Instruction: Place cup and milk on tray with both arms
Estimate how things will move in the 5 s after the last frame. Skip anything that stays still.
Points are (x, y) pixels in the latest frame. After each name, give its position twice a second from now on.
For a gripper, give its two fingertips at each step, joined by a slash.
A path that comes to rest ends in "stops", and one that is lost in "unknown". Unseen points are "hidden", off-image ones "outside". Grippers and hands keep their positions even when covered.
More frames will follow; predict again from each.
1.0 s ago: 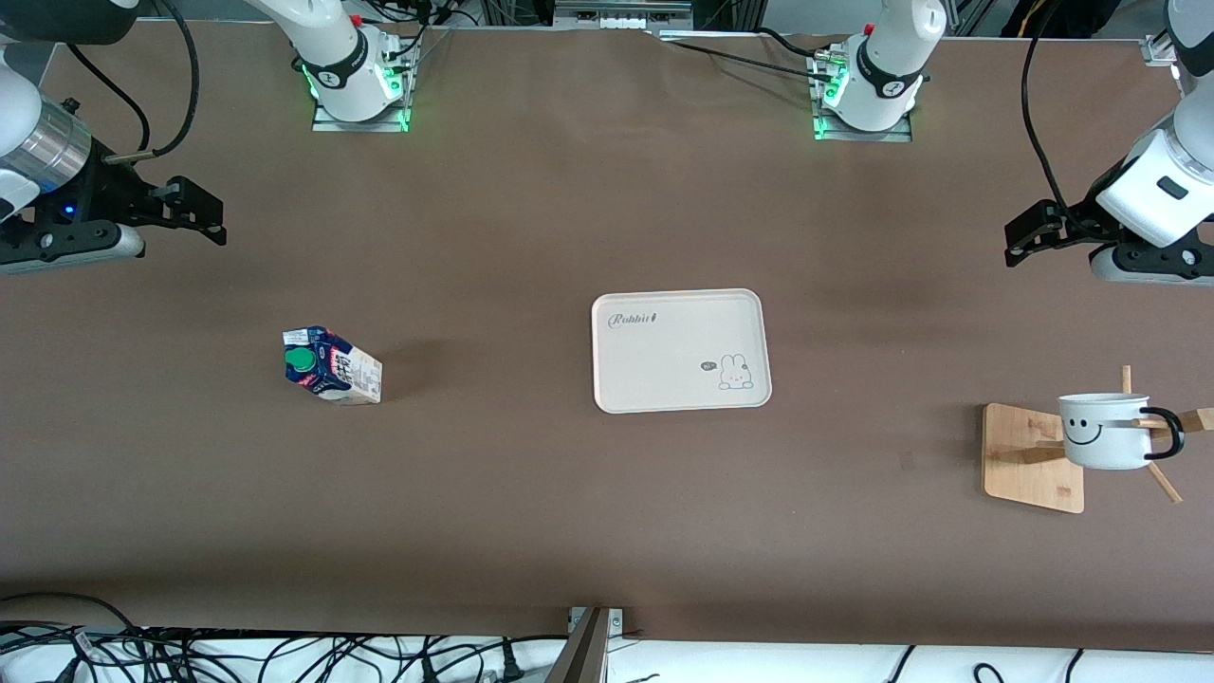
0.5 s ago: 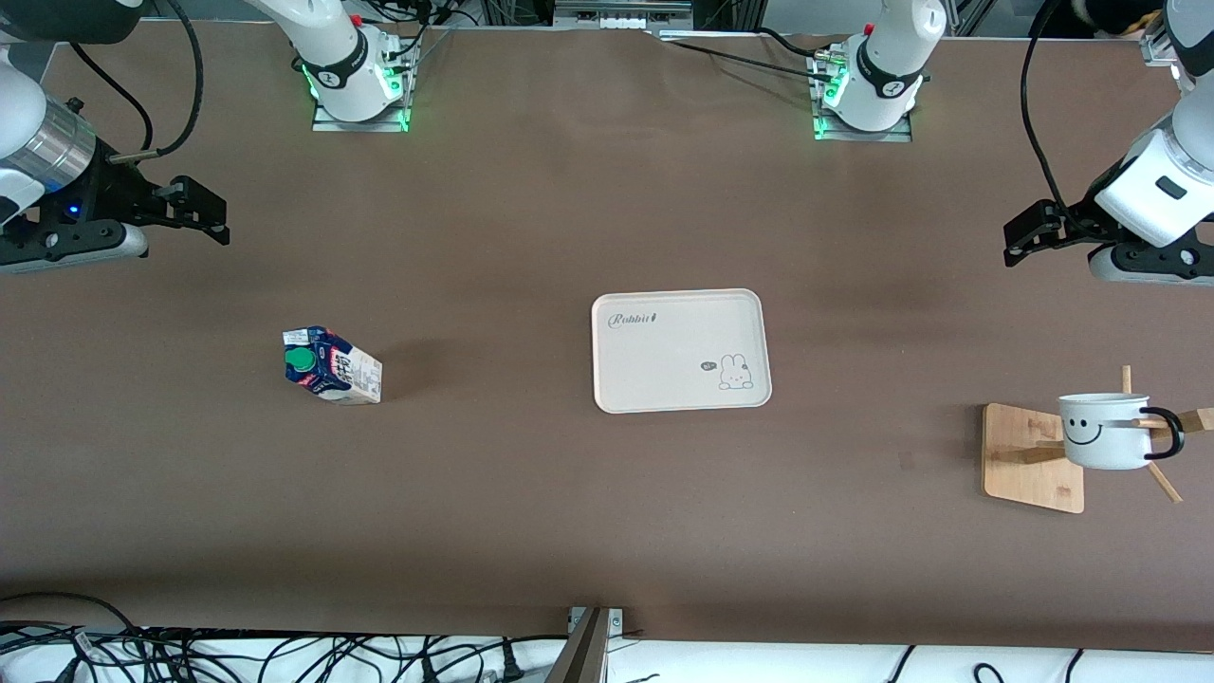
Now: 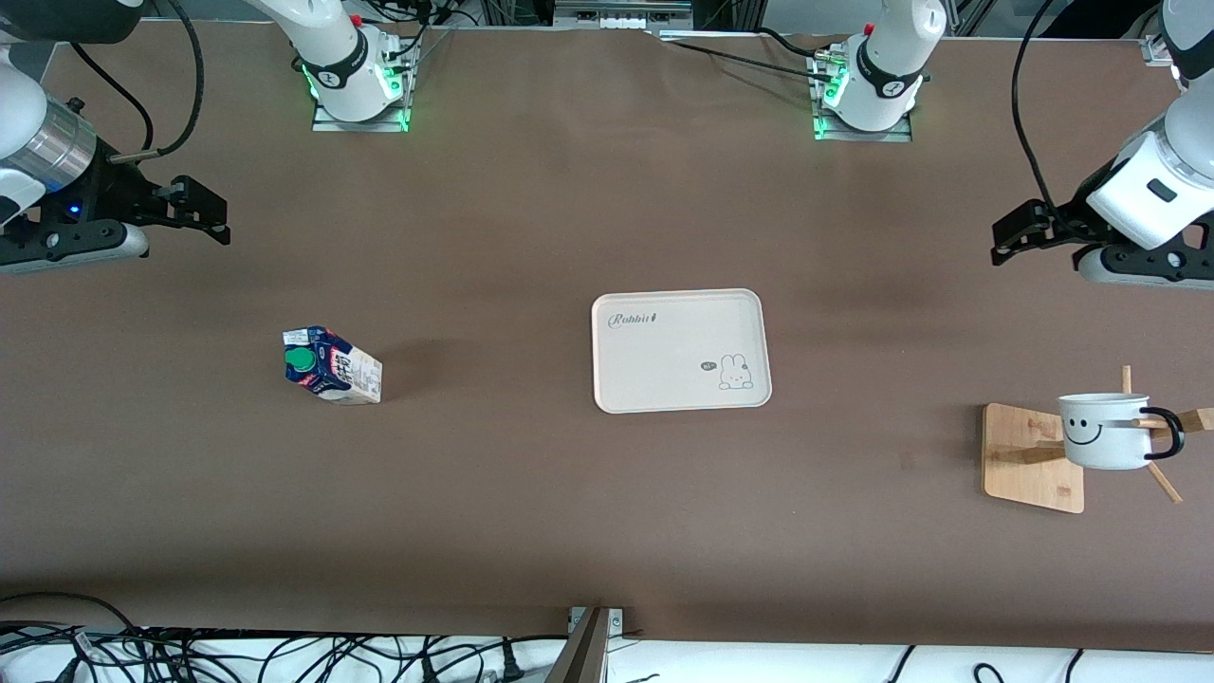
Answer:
blue and white milk carton: (334, 366) (334, 366) (334, 366) (334, 366) (341, 367) (360, 370) (486, 336) (608, 301) (616, 313) (617, 324) (624, 323)
white smiley cup: (1112, 431) (1112, 431) (1112, 431) (1112, 431) (1112, 433) (1113, 438) (1117, 442) (1114, 440) (1056, 402) (991, 359) (893, 295)
robot's left gripper: (995, 259)/(1070, 264) (965, 297)/(1031, 301) (973, 325)/(1030, 309) (1019, 366)/(1061, 343) (1039, 412)/(1080, 389) (1064, 425)/(1081, 415) (1075, 423)/(1078, 421) (1073, 419)/(1076, 417) (1022, 384)/(1026, 383) (965, 318)/(970, 317) (881, 251)/(886, 252)
robot's right gripper: (150, 250)/(224, 239) (174, 265)/(245, 254) (251, 342)/(311, 335) (275, 363)/(331, 358) (291, 363)/(326, 360) (313, 361)/(346, 358) (442, 314)/(476, 312) (583, 263)/(615, 258) (592, 290)/(623, 286) (593, 299)/(630, 293) (590, 307)/(647, 300)

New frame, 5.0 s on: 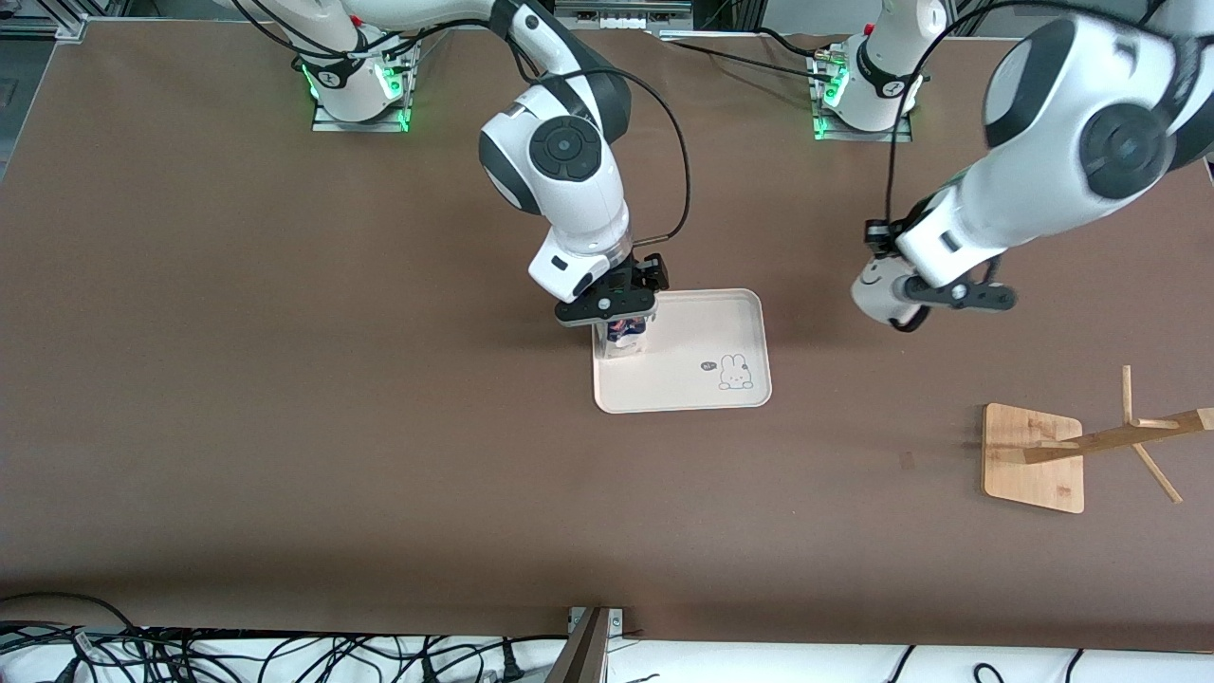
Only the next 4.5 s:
white smiley cup: (888, 292) (816, 294) (770, 302) (738, 315) stops
robot's left gripper: (877, 252)/(882, 253) (798, 279)/(802, 279) (724, 302)/(728, 301) (701, 315)/(704, 314) (698, 327)/(731, 316) (756, 306)/(818, 303) (872, 269)/(948, 282) (982, 269)/(1063, 270) (1005, 246)/(1082, 248) (1003, 243)/(1081, 245)
robot's right gripper: (589, 307)/(647, 300) (453, 343)/(519, 344) (273, 337)/(342, 340) (176, 251)/(247, 250) (133, 230)/(203, 225) (119, 235)/(194, 231) (100, 245)/(177, 242) stops

